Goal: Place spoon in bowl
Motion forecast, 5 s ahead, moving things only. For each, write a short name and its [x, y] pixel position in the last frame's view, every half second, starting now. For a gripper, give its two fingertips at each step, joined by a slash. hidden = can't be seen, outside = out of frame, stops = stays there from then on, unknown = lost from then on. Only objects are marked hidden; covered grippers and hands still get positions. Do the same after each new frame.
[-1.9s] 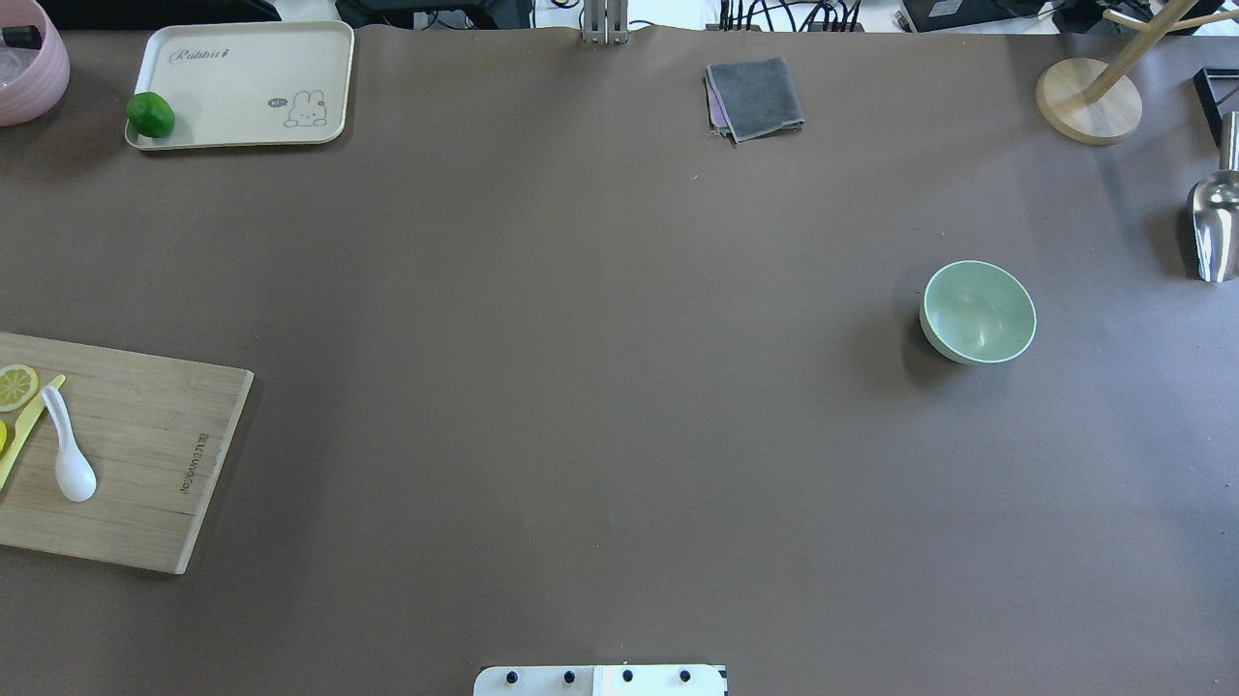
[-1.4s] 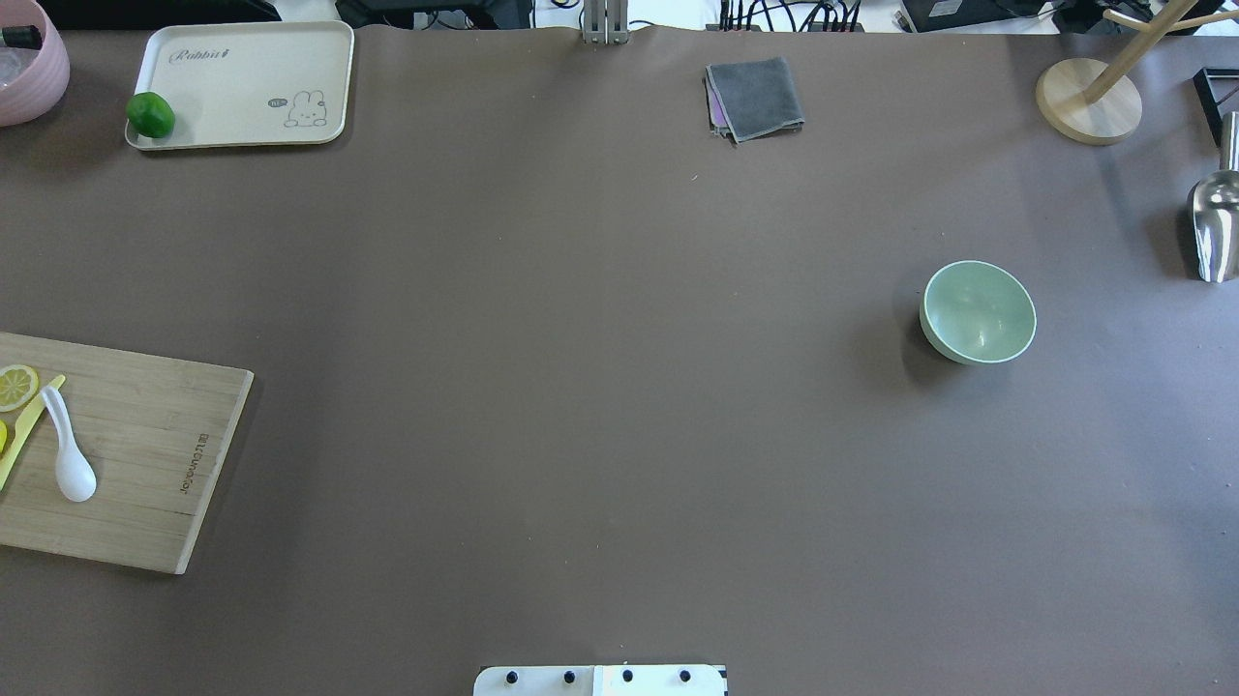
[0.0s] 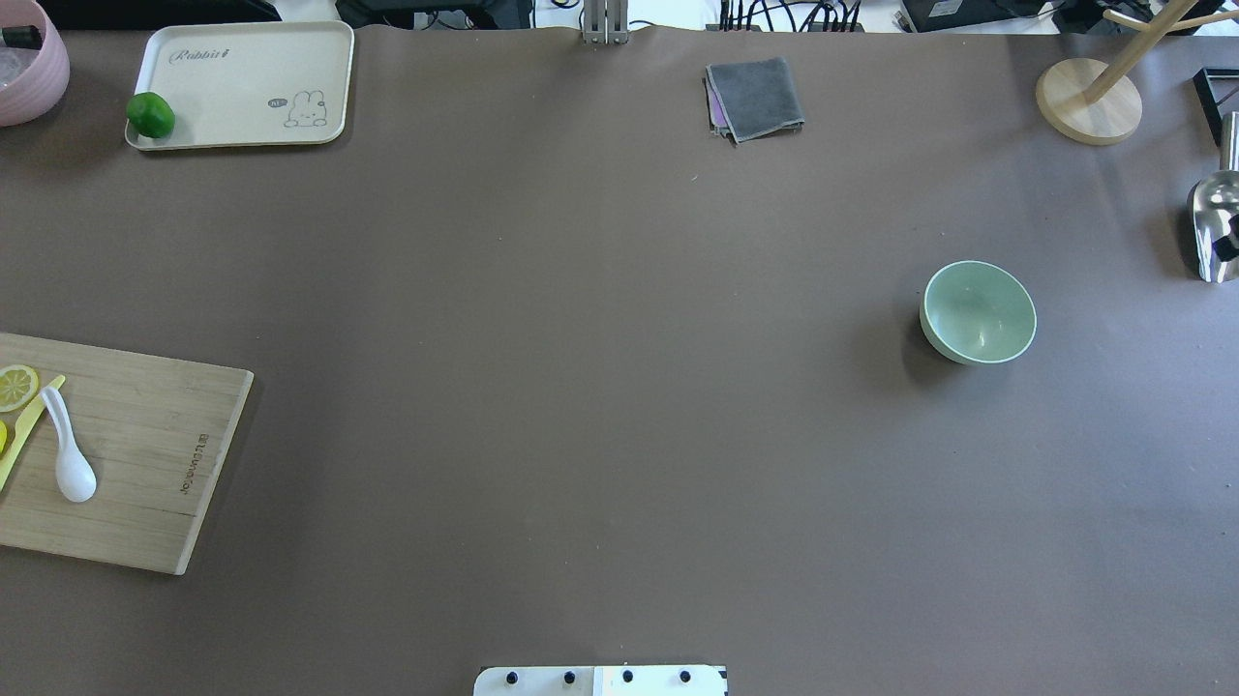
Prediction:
light green bowl: [978, 311] [978, 311] [977, 311] [968, 310] [960, 308] [919, 297] [785, 304] [676, 321] [620, 327] [581, 331] [579, 345]
robot's left gripper: outside outside outside outside outside outside outside outside outside outside/[36, 345] outside/[42, 353]
robot's right gripper: [1226, 253]/outside [1095, 286]/[1161, 259] [1037, 298]/[1100, 279] [1005, 326]/[1064, 309] [1007, 324]/[1033, 317] [971, 293]/[974, 293] [832, 306]/[835, 306] [719, 334]/[722, 335] [665, 336]/[668, 337] [636, 341]/[639, 342] [630, 353]/[641, 354]

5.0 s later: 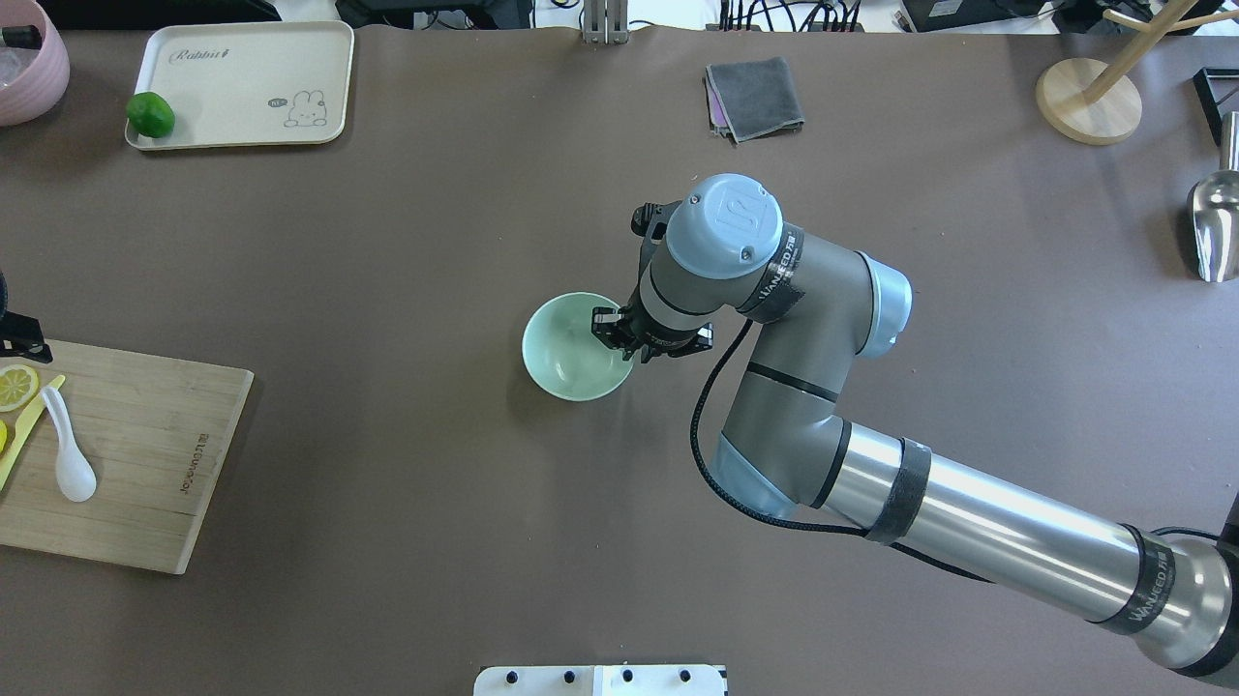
white soup spoon: [70, 452] [70, 452] [70, 452] [70, 452] [70, 452] [73, 449] [133, 389] [236, 320] [467, 279] [551, 303] [565, 295]
robot's left gripper: outside/[43, 354] outside/[62, 368] [24, 433]/[101, 397] [28, 458]/[103, 422] [39, 467]/[95, 440] [59, 461]/[87, 447] [74, 435]/[99, 422] [236, 311]/[259, 296] [457, 294]/[480, 278] [556, 312]/[577, 298] [535, 329]/[586, 304]
robot's right gripper: [628, 351]/[644, 353] [631, 285]/[694, 298] [665, 264]/[740, 272] [694, 258]/[769, 263] [700, 258]/[775, 263] [703, 258]/[779, 265] [713, 261]/[789, 268] [783, 259]/[858, 267] [828, 253]/[903, 257] [850, 244]/[925, 251] [873, 240]/[950, 249]

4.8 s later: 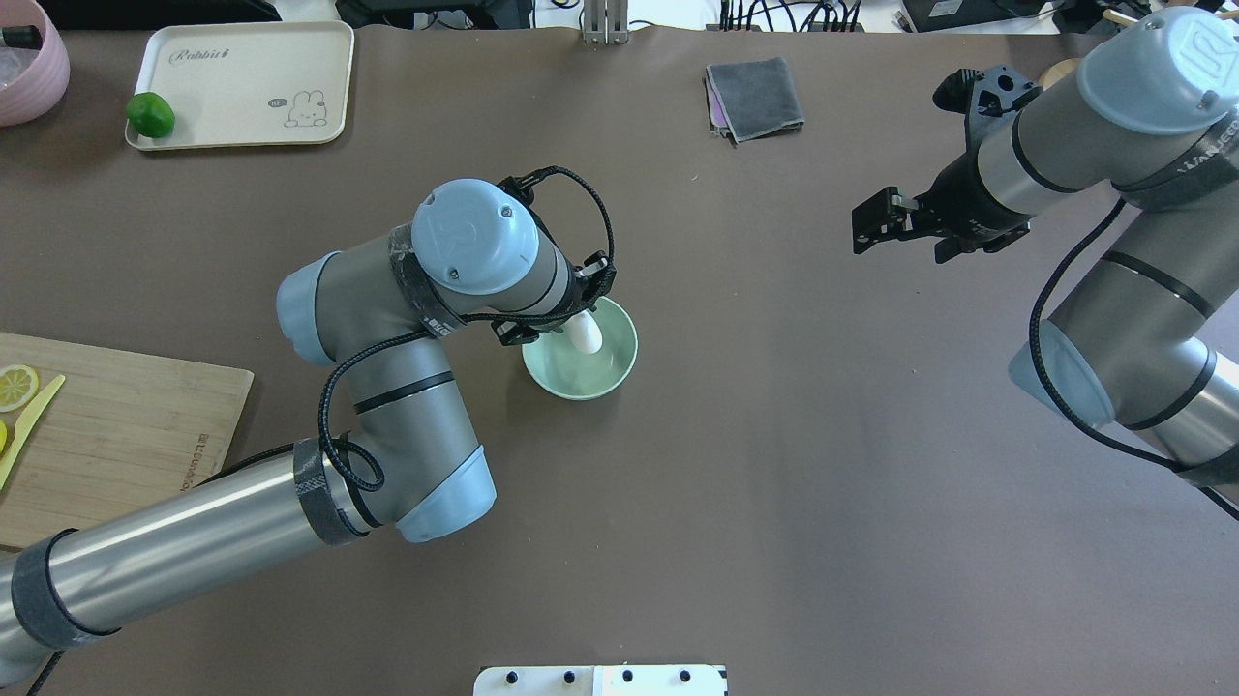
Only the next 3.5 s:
white soup spoon: [571, 311] [560, 282] stops
robot's left gripper: [557, 320]/[586, 303] [471, 336]/[549, 312] [416, 316]/[500, 304] [350, 265]/[437, 255] [122, 172]/[219, 178] outside outside outside
robot's right gripper: [859, 245]/[935, 252] [896, 226]/[974, 238] [925, 228]/[1004, 240] [941, 228]/[1020, 241] [1079, 283]/[1160, 285] outside outside outside

